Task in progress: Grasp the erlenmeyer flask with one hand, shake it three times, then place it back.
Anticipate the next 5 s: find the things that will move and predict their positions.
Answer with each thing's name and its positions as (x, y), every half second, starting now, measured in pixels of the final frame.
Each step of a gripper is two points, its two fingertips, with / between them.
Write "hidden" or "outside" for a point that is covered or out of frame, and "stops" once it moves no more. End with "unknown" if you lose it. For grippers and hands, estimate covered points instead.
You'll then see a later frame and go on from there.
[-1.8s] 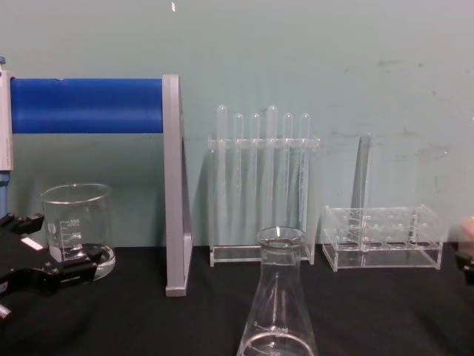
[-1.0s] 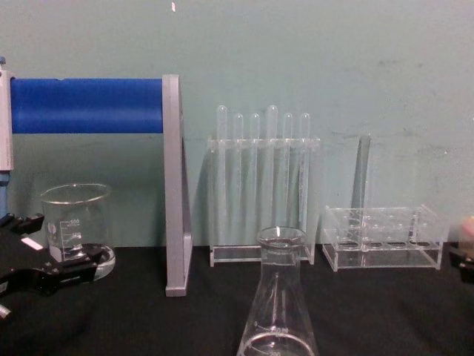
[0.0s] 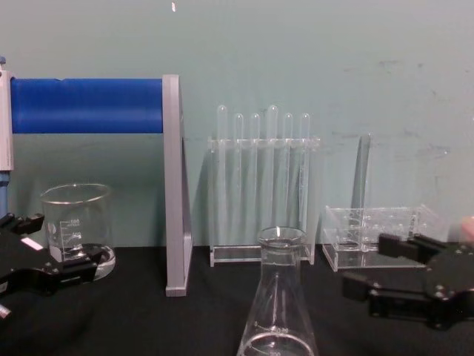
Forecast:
glass erlenmeyer flask: (278, 328) (278, 328) (278, 328) (278, 328) (278, 328) (279, 327) (280, 326) (282, 322) (294, 269) (316, 186) (311, 172)
robot's right gripper: (349, 279)/(384, 240) (300, 284)/(332, 246) (264, 284)/(297, 248) (250, 282)/(283, 246) (251, 282)/(284, 246) (253, 278)/(280, 248) (260, 270)/(275, 254) (260, 270)/(275, 254) (272, 222)/(289, 210) (308, 119)/(332, 114) (311, 115)/(337, 110)

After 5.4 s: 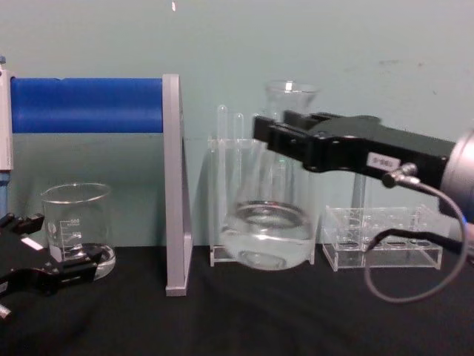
glass erlenmeyer flask: (274, 179) (193, 199) (230, 189) (340, 165) (387, 162) (315, 178) (243, 193) (278, 180) (356, 164) (404, 158) (333, 169)
robot's right gripper: (259, 124)/(284, 117) (169, 138)/(195, 127) (200, 131)/(225, 121) (336, 107)/(361, 100) (419, 105)/(447, 98) (337, 116)/(361, 108) (215, 136)/(240, 125) (229, 126)/(253, 116) (361, 107)/(386, 99) (412, 103)/(438, 96) (317, 112)/(341, 104)

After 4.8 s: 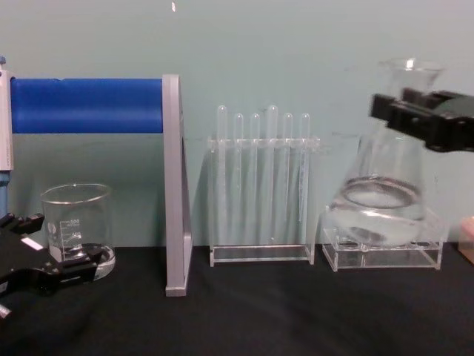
glass erlenmeyer flask: (387, 157) (284, 180) (228, 191) (319, 168) (432, 157) (434, 159) (357, 171) (266, 186) (248, 190) (250, 199) (264, 235)
robot's right gripper: (375, 104)/(400, 96) (236, 128)/(260, 117) (191, 134)/(216, 123) (294, 113)/(318, 106) (441, 101)/(468, 95) (440, 103)/(467, 97) (303, 124)/(326, 116) (235, 131)/(258, 122) (231, 133)/(254, 124) (231, 140)/(253, 131) (243, 182)/(263, 170)

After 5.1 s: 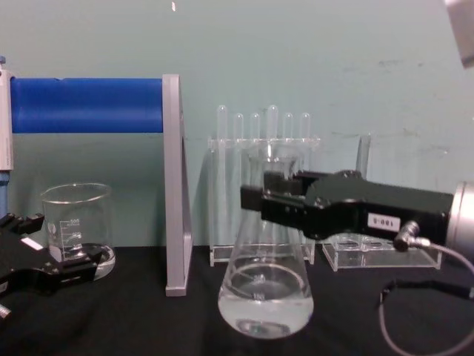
glass erlenmeyer flask: (267, 243) (267, 273) (266, 299) (265, 312) (264, 324) (264, 335) stops
robot's right gripper: (246, 193)/(266, 181) (245, 222)/(264, 207) (242, 251)/(259, 234) (241, 265)/(257, 248) (239, 274)/(255, 257) (240, 282)/(256, 264) (242, 284)/(258, 266) (241, 284)/(256, 267) (241, 285)/(257, 267) (235, 294)/(261, 264) (232, 299)/(267, 259)

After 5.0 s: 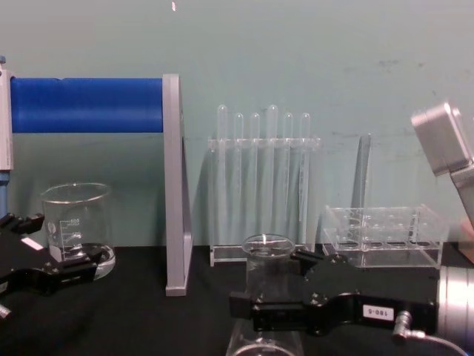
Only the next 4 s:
robot's right gripper: (232, 299)/(267, 259) (232, 299)/(267, 259) (254, 316)/(286, 270) (311, 309)/(343, 261) (364, 195)/(415, 185) (369, 210)/(426, 209) (365, 251)/(422, 247) stops

